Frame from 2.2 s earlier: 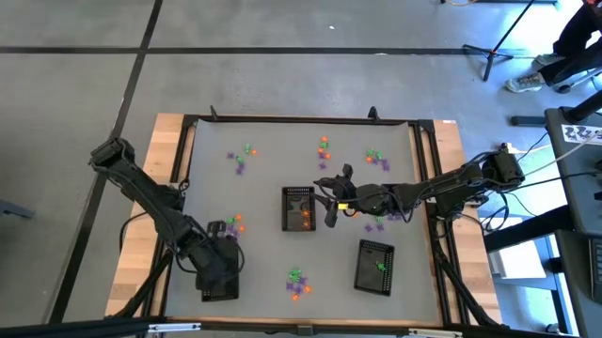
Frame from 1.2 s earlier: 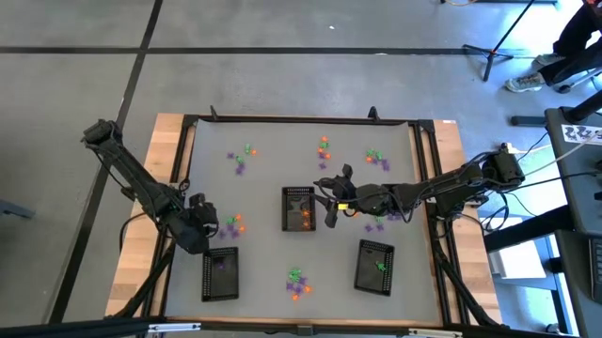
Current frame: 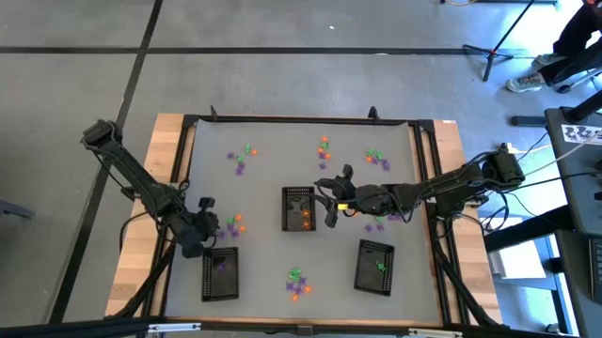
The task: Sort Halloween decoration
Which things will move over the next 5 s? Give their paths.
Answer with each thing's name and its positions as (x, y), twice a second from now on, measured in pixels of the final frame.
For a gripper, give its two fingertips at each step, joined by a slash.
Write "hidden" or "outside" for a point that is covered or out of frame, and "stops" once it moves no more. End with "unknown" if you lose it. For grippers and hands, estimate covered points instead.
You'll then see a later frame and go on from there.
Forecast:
purple toy spider: (221, 234) (222, 234) hidden hidden hidden (226, 269) (227, 271) stops
robot's left gripper: (220, 230)/(218, 236) (220, 230)/(219, 235) (221, 231)/(220, 234) (223, 228)/(223, 228) (223, 220)/(223, 220) (227, 258)/(227, 258) (225, 267)/(224, 269) (232, 247)/(231, 254) (229, 211)/(230, 218) stops

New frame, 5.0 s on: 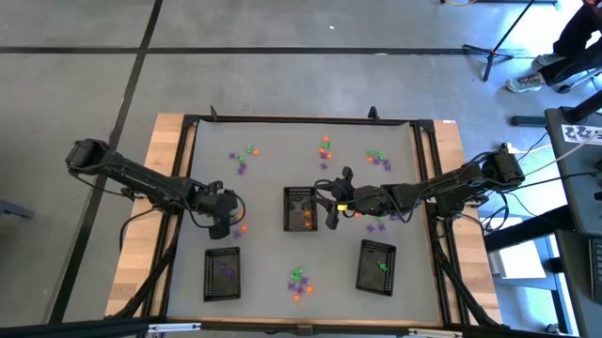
green toy skeleton: hidden hidden hidden hidden (261, 191) (275, 197) (296, 206) (300, 202) stops
robot's left gripper: (233, 211)/(233, 217) (230, 212)/(231, 218) (231, 212)/(232, 216) (234, 208)/(234, 208) (251, 193)/(251, 193) (274, 198)/(274, 198) (297, 205)/(297, 205) (296, 200)/(296, 200) (298, 201)/(298, 201) (298, 203)/(299, 206) (294, 204)/(296, 211)
robot's right gripper: (311, 197)/(315, 187) (311, 197)/(315, 187) (310, 197)/(314, 187) (311, 197)/(314, 187) (309, 197)/(313, 188) (302, 198)/(306, 189) (299, 199)/(303, 190) (300, 204)/(303, 196) (301, 202)/(303, 196) (301, 202)/(301, 200) (306, 201)/(306, 200)

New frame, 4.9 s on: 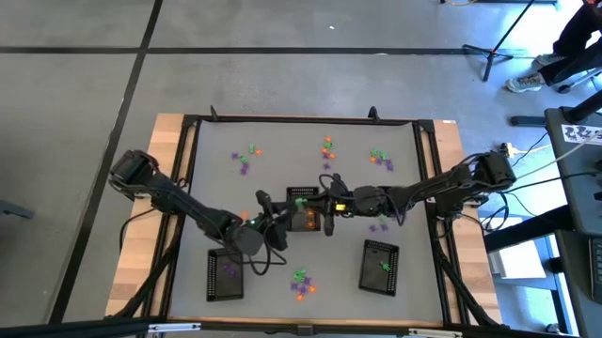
green toy skeleton: (300, 202) hidden hidden hidden (367, 274) stops
robot's left gripper: (295, 203)/(297, 210) (292, 218)/(293, 226) (288, 212)/(288, 222) (288, 211)/(288, 220) (289, 206)/(289, 215) (289, 206)/(289, 215) (289, 206)/(289, 215) (289, 206)/(289, 215) (288, 207)/(289, 216) (288, 207)/(289, 216) (280, 200)/(282, 210)
robot's right gripper: (303, 201)/(304, 200) (334, 220)/(334, 219) (375, 258)/(376, 257) (379, 267)/(382, 257) (386, 236)/(393, 226) (392, 214)/(400, 206) (387, 213)/(395, 206) (389, 209)/(391, 207) (386, 203)/(387, 203) (351, 197)/(351, 197) (317, 200)/(317, 200)

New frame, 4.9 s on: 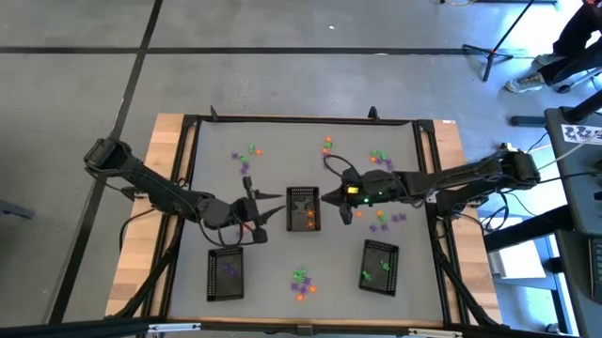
purple toy spider: (395, 217) (395, 217) (395, 217) hidden hidden hidden hidden hidden hidden hidden (336, 242)
purple toy spider: (403, 217) (403, 217) (403, 217) hidden hidden hidden hidden hidden hidden hidden (340, 241)
robot's left gripper: (283, 197)/(285, 206) (266, 199)/(267, 205) (265, 189)/(265, 194) (265, 193)/(266, 198) (265, 193)/(266, 198) (265, 191)/(266, 196) (265, 191)/(266, 196) (265, 189)/(266, 194) (265, 189)/(266, 194) (266, 191)/(266, 196) (269, 202)/(269, 208)
robot's right gripper: (320, 199)/(320, 199) (311, 203)/(311, 203) (305, 206)/(307, 200) (342, 212)/(346, 204) (381, 214)/(387, 208) (395, 221)/(401, 217) (397, 221)/(404, 216) (397, 222)/(398, 221) (388, 214)/(389, 214) (352, 226)/(353, 225) (336, 241)/(336, 240)

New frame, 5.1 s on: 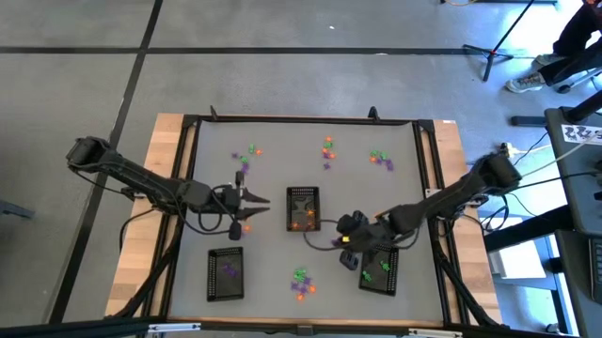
purple toy spider: (336, 242) (331, 248) (327, 253) (325, 256) (325, 256) (325, 256) hidden (325, 256) stops
robot's left gripper: (270, 203)/(269, 209) (270, 203)/(269, 209) (270, 204)/(269, 209) (270, 203)/(269, 209) (270, 202)/(270, 207) (270, 201)/(270, 207) (270, 202)/(270, 207) (276, 206)/(276, 211) (279, 205)/(280, 211) (279, 210)/(279, 221) (278, 206)/(279, 216)
robot's right gripper: (334, 246)/(334, 245) (329, 251)/(330, 250) (329, 254)/(331, 249) (330, 251)/(332, 245) (332, 250)/(334, 245) (333, 244)/(333, 243) (313, 227)/(313, 227) (294, 210)/(294, 210) (287, 209)/(287, 209) stops

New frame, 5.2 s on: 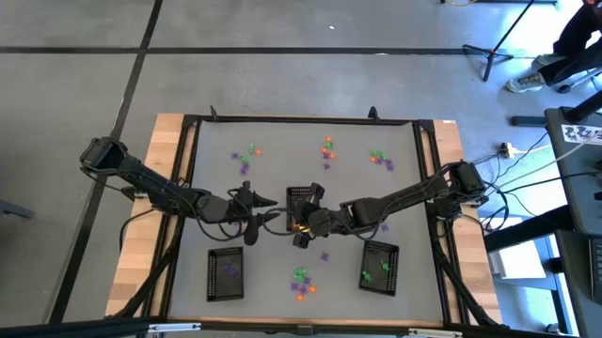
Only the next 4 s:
robot's left gripper: (278, 204)/(279, 215) (278, 205)/(279, 214) (279, 210)/(279, 211) (274, 217)/(274, 217) (232, 252)/(232, 252) (219, 267)/(219, 273) (229, 233)/(229, 242) (231, 222)/(232, 230) (236, 220)/(237, 226)
robot's right gripper: (285, 209)/(285, 209) (283, 211)/(283, 211) (283, 211)/(283, 210) (289, 214)/(292, 202) (301, 235)/(303, 223) (302, 235)/(304, 223) stops

